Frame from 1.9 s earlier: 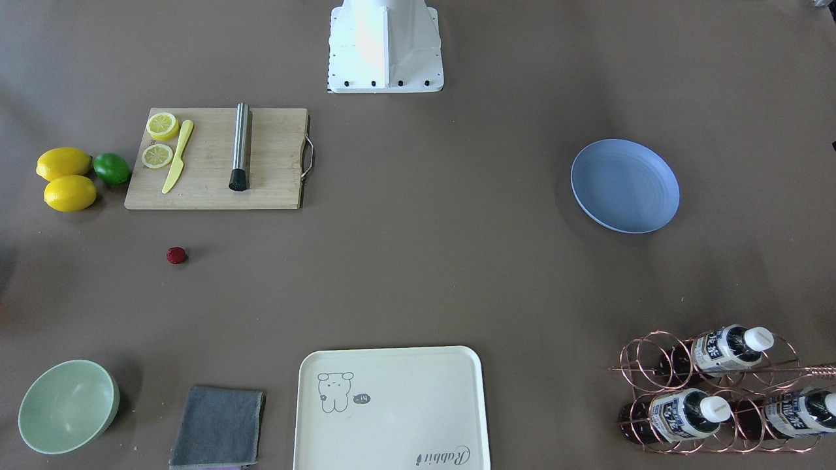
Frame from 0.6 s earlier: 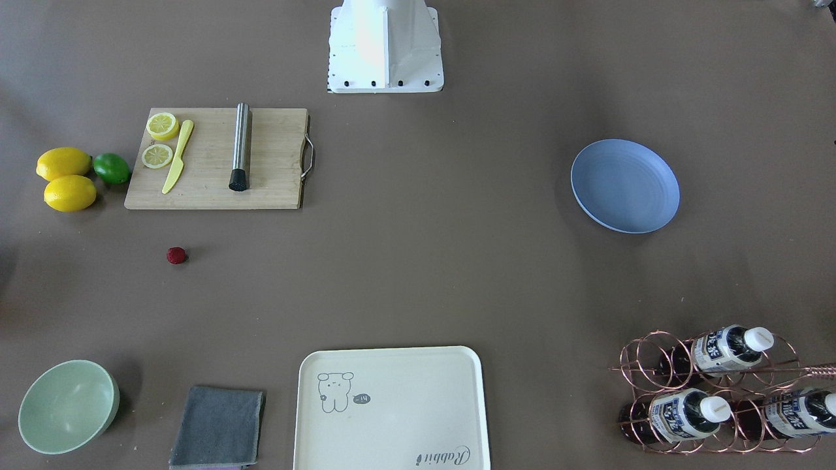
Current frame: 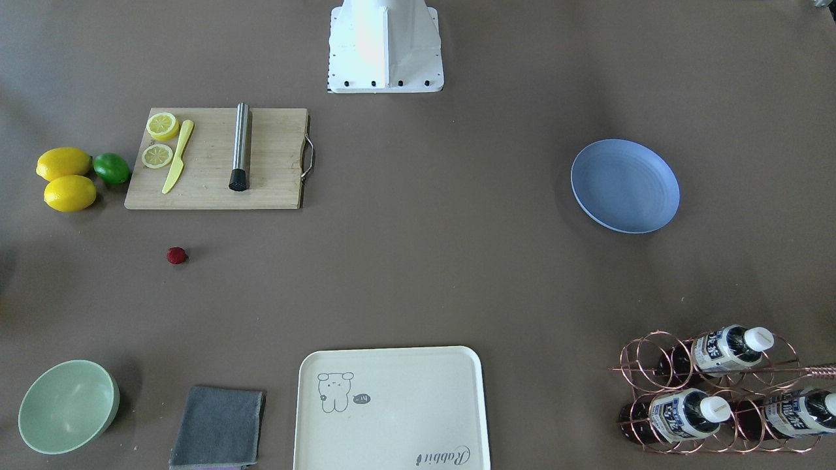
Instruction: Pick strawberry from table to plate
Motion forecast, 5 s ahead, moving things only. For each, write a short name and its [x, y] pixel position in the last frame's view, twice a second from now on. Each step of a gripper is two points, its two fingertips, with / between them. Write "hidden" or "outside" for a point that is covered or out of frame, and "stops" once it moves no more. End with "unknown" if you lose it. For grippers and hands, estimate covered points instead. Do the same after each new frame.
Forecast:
blue plate: [624, 185] [624, 185] [624, 185] [624, 185] [624, 185] [624, 185] [620, 186] [609, 188] [599, 190] [536, 207] [469, 225]
robot's left gripper: outside outside/[832, 166] outside/[820, 172] [817, 199]/[777, 186] [746, 198]/[711, 188] [705, 201]/[673, 192] [686, 206]/[655, 197] [674, 208]/[654, 201] [652, 201]/[650, 201] [607, 216]/[606, 216] [515, 243]/[514, 243]

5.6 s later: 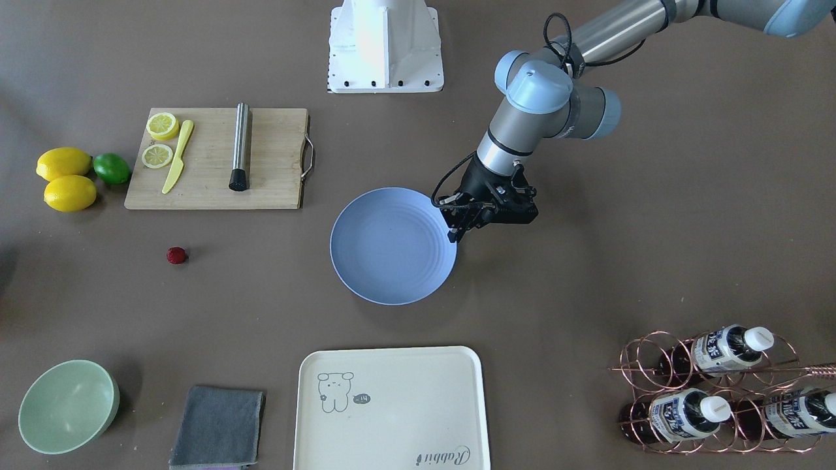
red strawberry: [176, 256] [176, 256] [176, 256] [176, 256] [176, 256] [176, 256] [176, 256] [176, 256] [176, 256] [176, 256] [193, 251]
robot's left gripper: [454, 240]/[452, 240] [445, 235]/[443, 235] [453, 234]/[445, 233] [543, 238]/[500, 231] [680, 242]/[633, 229] [835, 211]/[789, 203] outside/[820, 192] stops
robot's right gripper: outside outside outside outside [71, 254]/[18, 251] [168, 253]/[118, 250] [191, 250]/[143, 248] [194, 250]/[151, 248] [196, 259]/[158, 258] [198, 259]/[164, 258] [197, 256]/[170, 255]

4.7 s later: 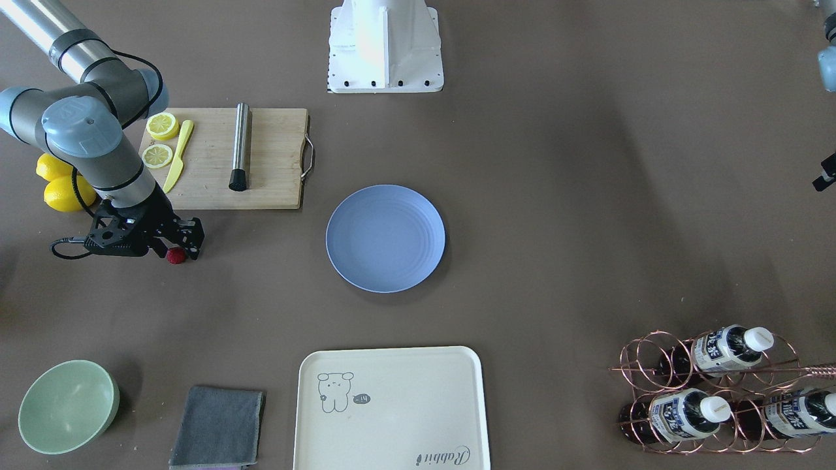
red strawberry: [176, 256] [207, 246] [238, 236] [276, 230] [335, 237] [380, 240] [385, 236] stops
robot's left gripper: outside/[819, 188] outside/[818, 187] outside/[817, 187] outside/[817, 181] outside/[821, 170] outside/[827, 167] outside/[828, 167] outside/[828, 167] outside/[827, 166] outside/[825, 167] outside/[823, 161]
robot's right gripper: [197, 256]/[167, 255] [201, 256]/[176, 254] [219, 241]/[203, 240] [294, 226]/[279, 222] [366, 231]/[353, 226] [393, 244]/[380, 238] [399, 236]/[386, 231] [407, 239]/[376, 227] [391, 238]/[347, 221] [236, 270]/[182, 258] [29, 259]/outside

